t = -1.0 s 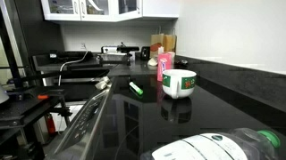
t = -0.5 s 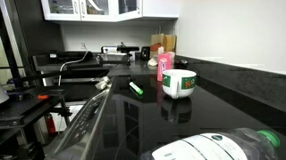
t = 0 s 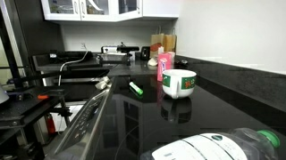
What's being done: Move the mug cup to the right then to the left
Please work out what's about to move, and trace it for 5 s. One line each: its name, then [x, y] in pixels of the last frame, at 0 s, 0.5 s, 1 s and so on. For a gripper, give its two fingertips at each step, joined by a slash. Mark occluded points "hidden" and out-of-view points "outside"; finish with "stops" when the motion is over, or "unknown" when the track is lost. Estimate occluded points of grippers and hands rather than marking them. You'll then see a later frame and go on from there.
white and green mug: [179, 84] [179, 84] [179, 84] [179, 84] [179, 84] [178, 84] [187, 87] [179, 92] [174, 96] [164, 92] [156, 84]
gripper: outside [134, 43]/[153, 38] [158, 69]/[174, 63] [159, 77]/[174, 72] [163, 81]/[171, 79] [166, 82]/[168, 82] [171, 84]/[174, 84] [165, 90]/[167, 90] [153, 93]/[156, 92] [145, 91]/[148, 90] [142, 82]/[144, 81]

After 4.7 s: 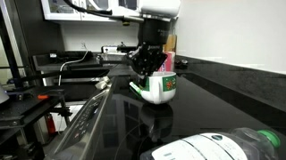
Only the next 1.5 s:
white and green mug: [158, 88] [155, 81] [155, 79] [156, 79]
gripper: [142, 86]/[145, 85] [143, 79]/[145, 78] [145, 79]/[146, 78] [150, 77]/[151, 76]

